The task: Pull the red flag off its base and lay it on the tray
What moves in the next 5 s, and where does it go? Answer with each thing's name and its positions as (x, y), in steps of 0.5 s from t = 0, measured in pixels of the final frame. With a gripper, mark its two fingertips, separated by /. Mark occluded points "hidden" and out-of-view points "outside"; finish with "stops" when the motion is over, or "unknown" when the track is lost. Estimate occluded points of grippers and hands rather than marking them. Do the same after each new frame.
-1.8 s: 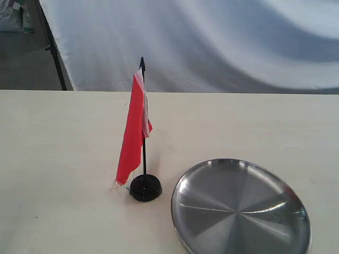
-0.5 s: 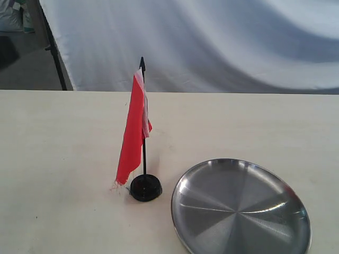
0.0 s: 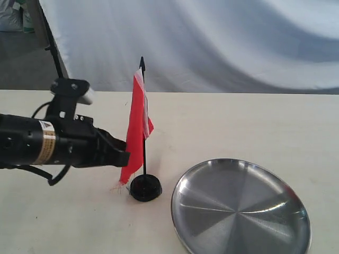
red flag on black pole: (137, 125) (136, 123) (138, 123) (140, 123) (140, 123) (142, 122) (145, 99) (186, 104) (219, 156) (234, 190) (233, 193)
robot's left gripper: (125, 148)/(125, 148) (124, 166)/(151, 174) (139, 153)/(159, 163) (143, 152)/(154, 158) (146, 153)/(149, 155) (147, 156)/(159, 163) (150, 161)/(151, 162) (220, 146)/(221, 146) (272, 215)/(273, 214) (263, 226)/(285, 212) (320, 204)/(321, 204)

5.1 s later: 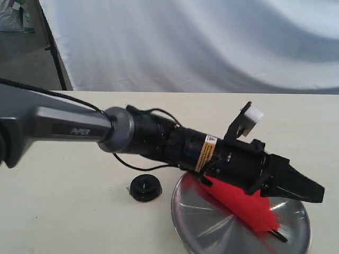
robot's left gripper: (328, 197)/(328, 197) (266, 119)/(266, 119) (139, 62)/(139, 62) (68, 123)/(68, 123) (68, 169)/(68, 169) (56, 182)/(56, 182) (10, 231)/(10, 231) (64, 174)/(64, 174) (16, 194)/(16, 194) outside outside

